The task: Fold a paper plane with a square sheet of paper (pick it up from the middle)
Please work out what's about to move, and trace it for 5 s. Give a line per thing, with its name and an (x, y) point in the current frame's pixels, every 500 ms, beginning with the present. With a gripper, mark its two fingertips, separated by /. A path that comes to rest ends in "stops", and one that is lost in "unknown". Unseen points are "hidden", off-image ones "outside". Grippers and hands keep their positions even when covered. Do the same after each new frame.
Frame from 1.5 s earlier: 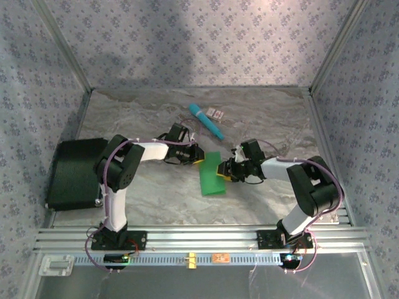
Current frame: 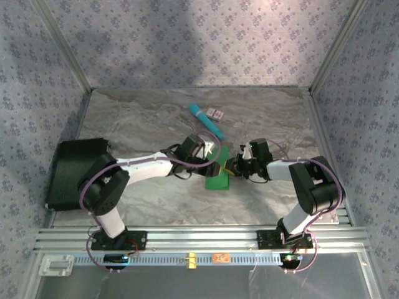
robot's left gripper: (209, 168)/(219, 170) (213, 177)/(224, 188) (215, 178)/(225, 191) (216, 178)/(225, 189) (218, 180)/(223, 186) (220, 183)/(221, 183) (222, 175)/(222, 175) (223, 177)/(223, 177) (223, 177)/(223, 178) (220, 178)/(221, 178) (218, 179)/(219, 180)
robot's right gripper: (223, 167)/(224, 168) (224, 168)/(224, 168) (224, 168)/(224, 168) (224, 168)/(224, 168) (223, 168)/(224, 168) (225, 166)/(227, 168) (235, 164)/(237, 166) (229, 175)/(229, 175) (229, 179)/(229, 179) stops

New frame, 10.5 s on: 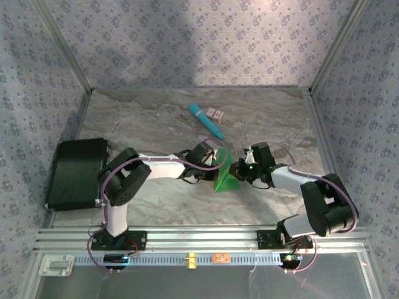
robot's left gripper: (217, 176)/(217, 176) (217, 176)/(217, 176) (217, 176)/(217, 176) (217, 176)/(217, 176) (217, 176)/(218, 176) (217, 176)/(218, 176) (217, 177)/(218, 177) (217, 177)/(217, 177) (217, 177)/(218, 177) (211, 170)/(217, 171) (227, 175)/(227, 175)
robot's right gripper: (228, 172)/(228, 172) (223, 174)/(223, 174) (221, 173)/(222, 174) (223, 175)/(223, 175) (224, 171)/(225, 171) (228, 170)/(228, 170) (235, 167)/(235, 167) (224, 168)/(224, 168) (225, 174)/(225, 174) stops

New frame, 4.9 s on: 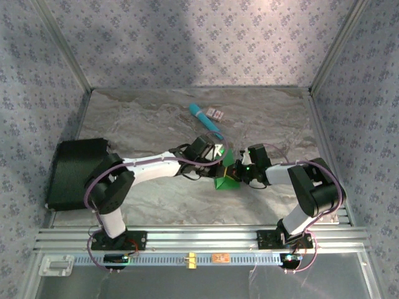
robot's left gripper: (224, 174)/(224, 174) (227, 181)/(227, 181) (226, 183)/(226, 183) (225, 183)/(226, 183) (223, 186)/(224, 186) (222, 188)/(223, 188) (220, 191)/(220, 191) (219, 191)/(220, 191) (219, 187)/(220, 187) (222, 182)/(223, 182) (222, 185)/(222, 185)

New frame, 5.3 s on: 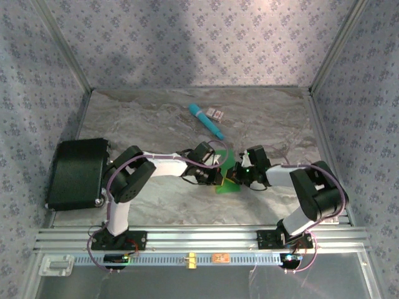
robot's right gripper: (226, 177)/(226, 177) (235, 165)/(235, 165) (227, 167)/(227, 167) (227, 174)/(227, 174) (227, 174)/(227, 174) (227, 173)/(227, 173) (222, 175)/(222, 175) (222, 179)/(222, 179) (220, 181)/(220, 181) (228, 173)/(228, 173) (236, 172)/(236, 172)

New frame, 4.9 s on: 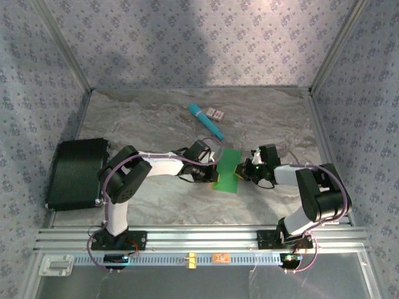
robot's left gripper: (217, 181)/(217, 181) (218, 182)/(218, 182) (219, 181)/(220, 181) (225, 182)/(225, 182) (220, 187)/(220, 187) (216, 190)/(217, 190) (216, 181)/(217, 180) (219, 173)/(220, 173) (219, 176)/(220, 176) stops
robot's right gripper: (234, 172)/(234, 172) (231, 171)/(231, 171) (232, 175)/(232, 175) (232, 175)/(232, 175) (232, 175)/(232, 175) (232, 175)/(232, 175) (232, 172)/(233, 172) (233, 177)/(238, 180) (231, 186)/(236, 189) (231, 186)/(238, 191) (228, 176)/(236, 182)

